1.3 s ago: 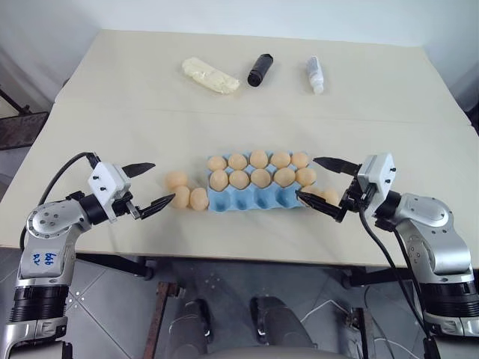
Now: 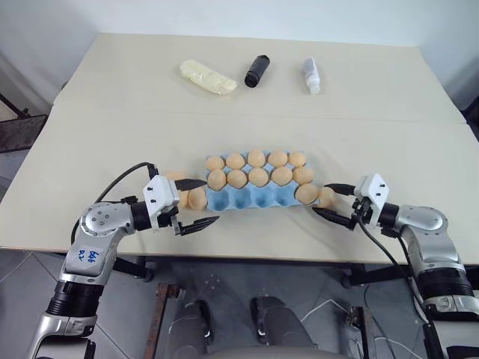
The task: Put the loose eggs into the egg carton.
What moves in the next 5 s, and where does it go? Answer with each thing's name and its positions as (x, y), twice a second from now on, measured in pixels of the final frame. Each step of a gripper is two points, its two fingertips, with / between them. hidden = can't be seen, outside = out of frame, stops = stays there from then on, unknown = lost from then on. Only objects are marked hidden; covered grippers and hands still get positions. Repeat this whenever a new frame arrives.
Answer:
blue egg carton: (261, 181) (261, 181) (261, 181) (261, 181) (261, 181) (263, 181) (268, 180) (275, 179) stops
brown egg: (326, 197) (335, 194) (296, 188) (286, 192) (287, 194) (288, 193) (293, 193) (300, 192) stops
brown egg: (180, 197) (174, 195) (175, 195) (174, 195) (177, 194) (182, 197) (183, 193) (201, 181) (251, 185) (273, 191) (278, 195)
brown egg: (176, 179) (174, 178) (177, 177) (178, 177) (178, 177) (178, 172) (178, 165) stops
left gripper: (207, 182)/(219, 217) (202, 179)/(215, 212) (190, 177)/(204, 208) (158, 181)/(176, 208) (172, 178)/(188, 208) (193, 182)/(202, 206) (204, 179)/(209, 199) (225, 169)/(229, 190) (275, 175)/(277, 196) (292, 171)/(292, 202) (226, 167)/(232, 201)
right gripper: (323, 186)/(311, 208) (333, 183)/(320, 203) (295, 173)/(283, 198) (305, 183)/(295, 216) (314, 191)/(302, 226) (317, 194)/(303, 229) (319, 195)/(303, 230) (322, 195)/(305, 229) (331, 196)/(311, 228) (335, 197)/(312, 228) (323, 193)/(303, 225)

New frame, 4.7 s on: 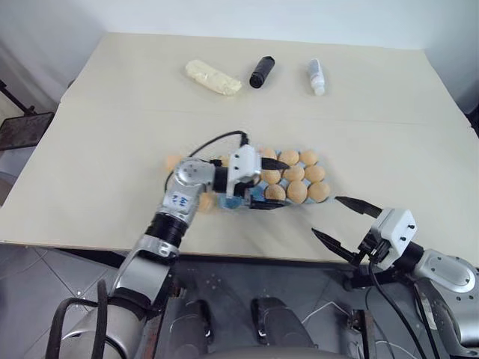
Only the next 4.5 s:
brown egg: (204, 200) (206, 197) (210, 195) (213, 189) (247, 178) (263, 190) (257, 197) stops
brown egg: (178, 163) (181, 162) (181, 162) (181, 162) (181, 162) (181, 162) (181, 162) (181, 162) (181, 162) (195, 167)
left gripper: (290, 167)/(290, 203) (183, 168)/(194, 200) (199, 174)/(210, 204) (211, 180)/(220, 200) (243, 168)/(253, 191) (253, 171)/(258, 199) (187, 165)/(201, 196) (142, 174)/(166, 196) (173, 155)/(194, 175) (200, 157)/(211, 173)
right gripper: (335, 197)/(311, 228) (315, 191)/(297, 224) (313, 189)/(297, 223) (314, 190)/(296, 222) (319, 189)/(299, 220) (322, 188)/(301, 219) (314, 182)/(296, 215) (308, 182)/(291, 215) (314, 185)/(296, 218) (331, 194)/(310, 225)

